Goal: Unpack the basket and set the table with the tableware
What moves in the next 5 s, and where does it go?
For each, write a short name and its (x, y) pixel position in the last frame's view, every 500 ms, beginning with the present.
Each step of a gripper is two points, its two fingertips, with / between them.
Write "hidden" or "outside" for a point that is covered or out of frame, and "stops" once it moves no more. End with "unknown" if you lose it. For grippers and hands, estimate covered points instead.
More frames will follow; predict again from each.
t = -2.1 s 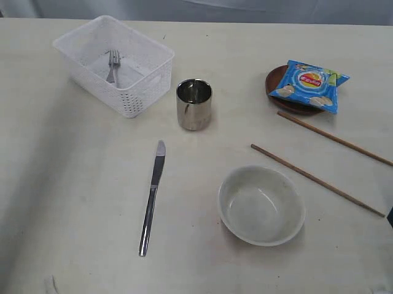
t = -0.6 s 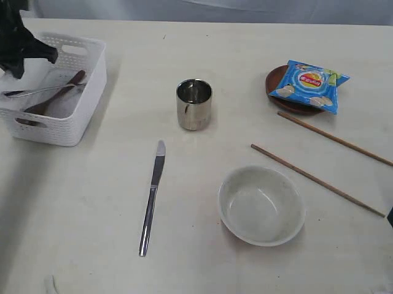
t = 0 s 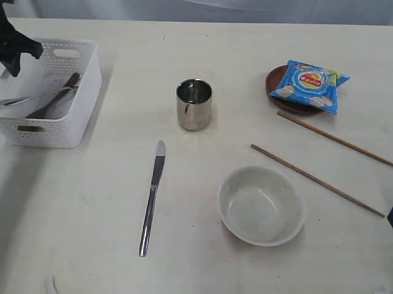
white plastic basket: (47, 93) (47, 93) (47, 93) (47, 93) (50, 90) (52, 88) stops
silver fork: (39, 96) (39, 96) (39, 96) (39, 96) (37, 81) (64, 94) (110, 134) (157, 174) (168, 191) (170, 198) (171, 205)
dark wooden spoon: (48, 106) (48, 106) (48, 106) (48, 106) (51, 103) (52, 101) stops
robot's left gripper: outside/(23, 75) (44, 75)/(60, 87) (44, 86)/(56, 101) (46, 95)/(57, 107) (49, 96)/(51, 98) (21, 52)/(25, 54) (109, 122)/(113, 122) (160, 199)/(164, 200) (167, 205)/(172, 205) (167, 208)/(172, 208) (164, 213)/(177, 214)

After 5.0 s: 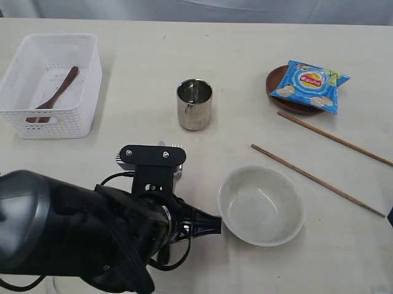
dark wooden spoon: (53, 99) (53, 99) (53, 99) (53, 99) (53, 99) (53, 98) (53, 91) (52, 96) stops
robot's left gripper: (164, 213)/(177, 214) (176, 189)/(194, 193) (158, 177)/(180, 182) (121, 94)/(146, 108) (46, 61)/(71, 70) (55, 76)/(75, 83) (73, 77)/(92, 82) (44, 54)/(64, 64) (44, 89)/(63, 97) (45, 100)/(62, 107) (49, 103)/(57, 106)

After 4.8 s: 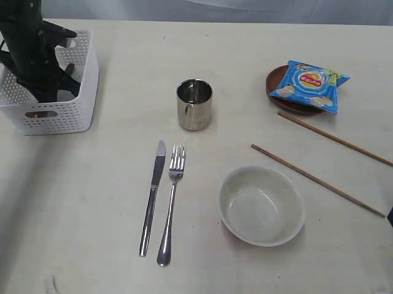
dark wooden spoon: (50, 96) (45, 80) (48, 49) (125, 65) (273, 135) (292, 164) (277, 178) (268, 188) (267, 192) stops
robot's left gripper: (50, 102)/(57, 105) (47, 89)/(55, 92) (27, 43)/(37, 46) (134, 39)/(144, 44) (282, 132)/(292, 140) (288, 171)/(297, 180) (270, 177)/(278, 186) (256, 181)/(271, 201) (258, 132)/(276, 153) (165, 78)/(185, 83) (176, 88)/(194, 94)

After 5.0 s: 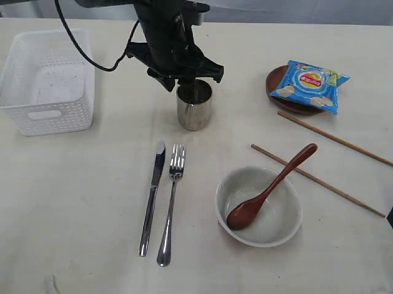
steel cup: (194, 105) (188, 103) (176, 98) (171, 94) stops
robot's left gripper: (176, 88)/(194, 94) (182, 98)/(184, 99) (160, 86)/(162, 87) (157, 84)/(166, 87) (152, 74)/(168, 80) (123, 19)/(142, 27) (56, 18)/(78, 24) outside outside stops

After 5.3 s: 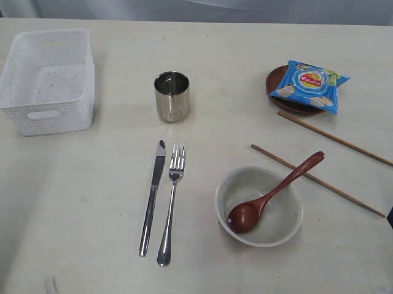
brown wooden plate: (301, 90) (301, 90) (301, 90) (301, 90) (301, 90) (301, 90) (301, 90) (301, 90) (301, 90) (301, 90) (291, 90)
blue chip bag: (309, 86) (309, 86) (309, 86) (309, 86) (309, 86) (309, 86) (309, 86) (309, 86) (309, 86) (309, 86) (298, 86)
robot's right gripper: outside outside outside outside outside outside outside outside outside outside (369, 91)/(369, 91)

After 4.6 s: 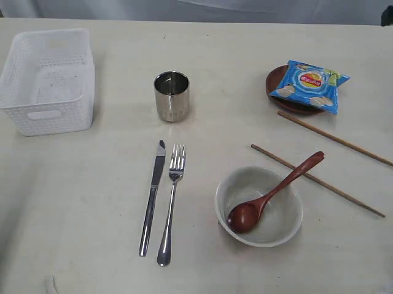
brown wooden plate: (301, 90) (288, 90) (275, 90) (265, 90) (260, 91) (260, 91) (260, 91) (258, 88) stops
blue chip bag: (309, 86) (295, 85) (280, 84) (267, 84) (262, 85) stops
wooden chopstick: (341, 142) (341, 141) (340, 141) (340, 140) (340, 140) (340, 140) (340, 140) (340, 138) (367, 133) (383, 110) (312, 135)
robot's right gripper: outside (359, 90)/(360, 90) (323, 92)/(323, 92) (295, 96)/(295, 96) (359, 83)/(360, 83) (354, 136)/(366, 128) (331, 144)/(340, 133) (335, 144)/(336, 142) (369, 141)/(371, 138) (385, 120)/(389, 119) (290, 143)/(294, 144)

